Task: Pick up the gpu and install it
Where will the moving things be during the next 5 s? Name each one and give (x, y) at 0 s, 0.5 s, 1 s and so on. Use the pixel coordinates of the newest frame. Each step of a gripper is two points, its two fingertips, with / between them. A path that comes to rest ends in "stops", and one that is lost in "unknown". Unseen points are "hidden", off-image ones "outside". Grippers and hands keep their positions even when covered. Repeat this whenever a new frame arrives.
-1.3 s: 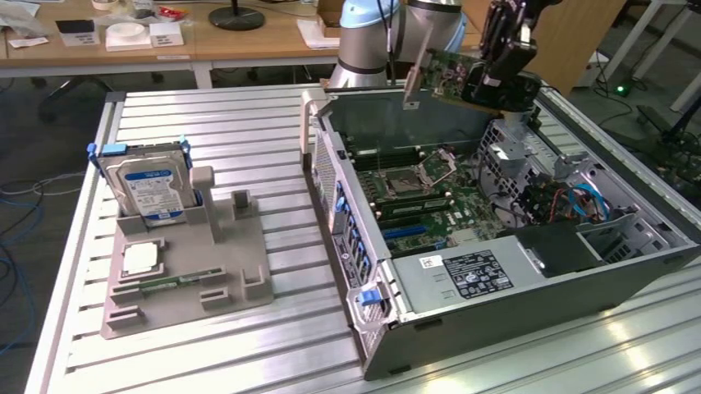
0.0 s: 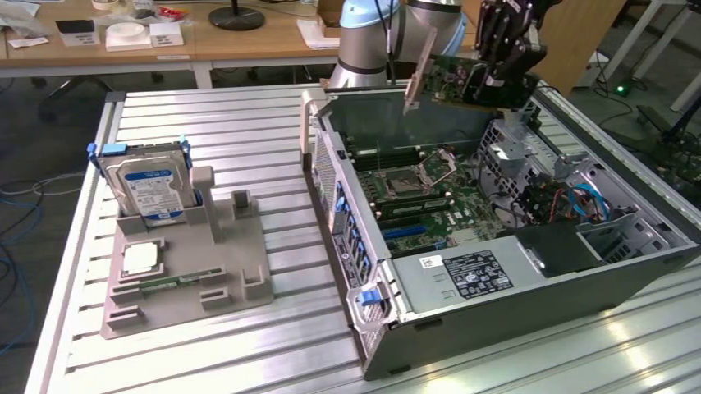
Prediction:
graphics card: (476, 83) (476, 83) (479, 84) (482, 85) (481, 89) (479, 93) (477, 99) (475, 102) (472, 105) (466, 111) (460, 117)
gripper: (476, 90)/(481, 98) (476, 91)/(481, 99) (477, 92)/(483, 100) (481, 92)/(488, 100) (482, 95)/(489, 103) (480, 102)/(486, 110) (478, 108)/(484, 116) (476, 110)/(481, 118) (473, 112)/(478, 121) (464, 118)/(470, 127) (462, 124)/(468, 132)

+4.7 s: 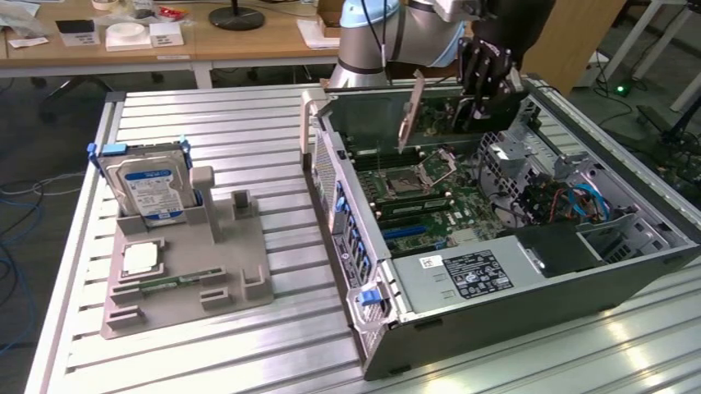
graphics card: (463, 113) (457, 120) (451, 127) (446, 132) (442, 137) (438, 143) (434, 149) (432, 154) (430, 159) (427, 165) (426, 172)
gripper: (463, 121)/(469, 129) (460, 126)/(466, 134) (452, 132)/(457, 140) (447, 138)/(452, 146) (441, 143)/(447, 151) (442, 149)/(447, 158) (436, 155)/(441, 164) (435, 160)/(440, 169) (434, 165)/(439, 173) (430, 170)/(435, 179) (431, 176)/(436, 185)

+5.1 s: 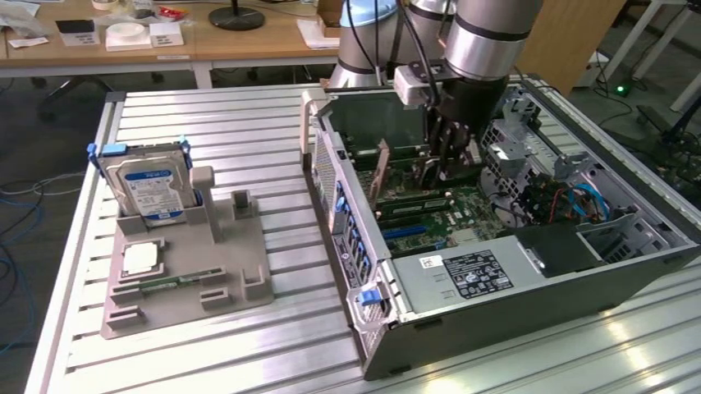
graphics card: (426, 173) (424, 178) (422, 183) (419, 188) (417, 193) (416, 196) (414, 199) (412, 204) (410, 207) stops
gripper: (431, 177)/(436, 186) (428, 182)/(433, 191) (425, 187)/(430, 196) (422, 192)/(427, 201) (421, 196)/(426, 205) (418, 200)/(423, 209) (417, 203)/(422, 212) (415, 207)/(420, 216) (413, 210)/(417, 220) stops

